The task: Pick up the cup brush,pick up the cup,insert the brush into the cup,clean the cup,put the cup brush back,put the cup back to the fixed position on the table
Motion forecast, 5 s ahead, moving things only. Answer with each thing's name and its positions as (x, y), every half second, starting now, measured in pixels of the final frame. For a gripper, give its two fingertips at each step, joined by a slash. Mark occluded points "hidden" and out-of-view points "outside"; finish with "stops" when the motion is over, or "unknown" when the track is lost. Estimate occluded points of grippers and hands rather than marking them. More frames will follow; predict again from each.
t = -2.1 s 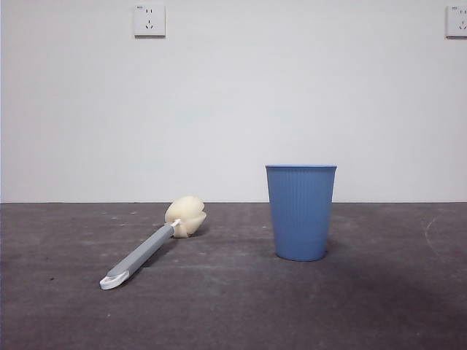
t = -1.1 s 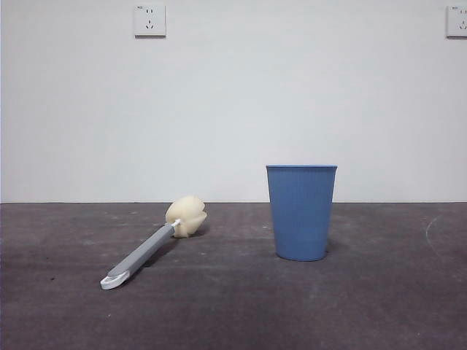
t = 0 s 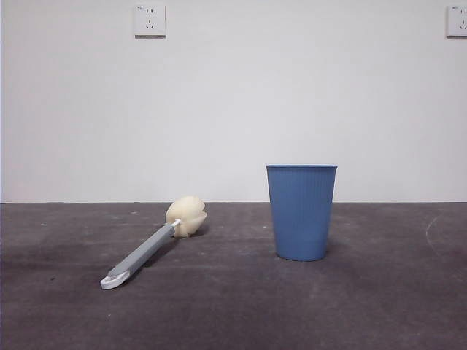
sponge cup brush with grey handle: (155, 241) (155, 241) (155, 241) (155, 241) (158, 241) (164, 238) (169, 222) (151, 149) (109, 59) stops
left gripper: outside (79, 182)/(148, 178) (89, 253)/(164, 257) (105, 266)/(161, 269) (117, 267)/(153, 272) (124, 263)/(144, 269) (122, 244)/(141, 249) (99, 166)/(117, 169) (41, 75)/(55, 74) (28, 77)/(41, 76) (28, 77)/(41, 76)
right gripper: outside outside outside outside outside outside outside outside (354, 93)/(406, 146) (302, 193)/(356, 216) (276, 223)/(327, 235)

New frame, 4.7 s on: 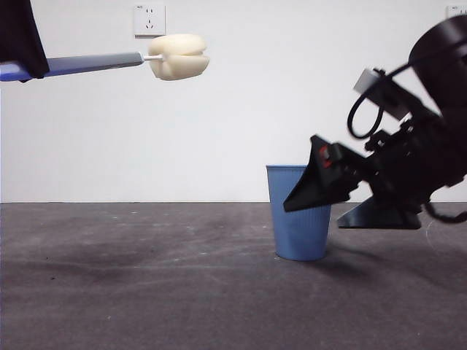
sponge cup brush with grey handle: (110, 61) (110, 61) (107, 66) (104, 91) (119, 118) (159, 147) (194, 176) (131, 173) (144, 177) (171, 196) (90, 168)
blue ribbed cup: (301, 211) (301, 211) (301, 204) (335, 194) (358, 174) (348, 162) (316, 182) (305, 187) (290, 184) (285, 184) (285, 173)
left gripper: (28, 77)/(41, 76) (28, 77)/(41, 76) (23, 79)/(37, 78) outside outside (18, 150)/(28, 156) (71, 175)/(83, 183) outside (0, 172)/(5, 179) (31, 210)/(40, 219) outside
right gripper: (285, 208)/(339, 224) (270, 233)/(319, 242) (277, 230)/(312, 236) (337, 230)/(350, 217) (385, 214)/(381, 189) (392, 198)/(380, 171) (367, 217)/(348, 186) (353, 220)/(334, 188) (341, 218)/(323, 185) (335, 217)/(317, 184) (323, 209)/(317, 178)

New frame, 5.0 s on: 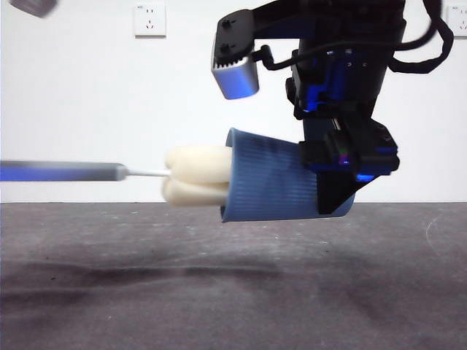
sponge cup brush with grey handle: (91, 171) (65, 88) (132, 156) (142, 234) (144, 237) stops
blue ribbed cup: (285, 177) (285, 86) hidden hidden hidden hidden (289, 53) (277, 155) (289, 197) (296, 209) (296, 210)
left gripper: outside outside (81, 181)/(98, 184) (96, 260)/(113, 265) (97, 256)/(120, 262) (93, 181)/(135, 171) (73, 110)/(128, 86) (29, 68)/(83, 36) (27, 67)/(80, 35) stops
right gripper: (325, 213)/(317, 181) (290, 128)/(330, 104) outside outside outside outside (263, 73)/(319, 85) (258, 188)/(301, 185) (269, 227)/(310, 223) (273, 236)/(316, 234) (289, 211)/(348, 218)

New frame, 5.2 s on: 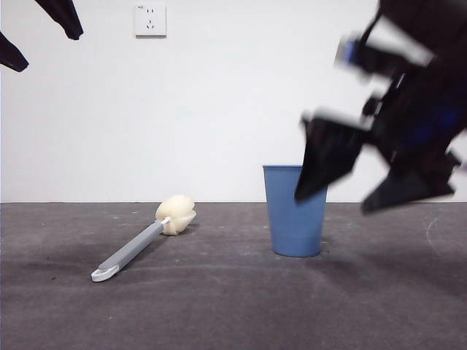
left gripper: (24, 69)/(77, 37) (20, 71)/(68, 42) (23, 70)/(48, 52) (26, 62)/(35, 63) (26, 51)/(35, 53) outside outside outside outside outside outside
right gripper: (297, 198)/(363, 210) (423, 7)/(445, 57) (438, 0)/(452, 21) outside outside outside outside outside outside outside outside

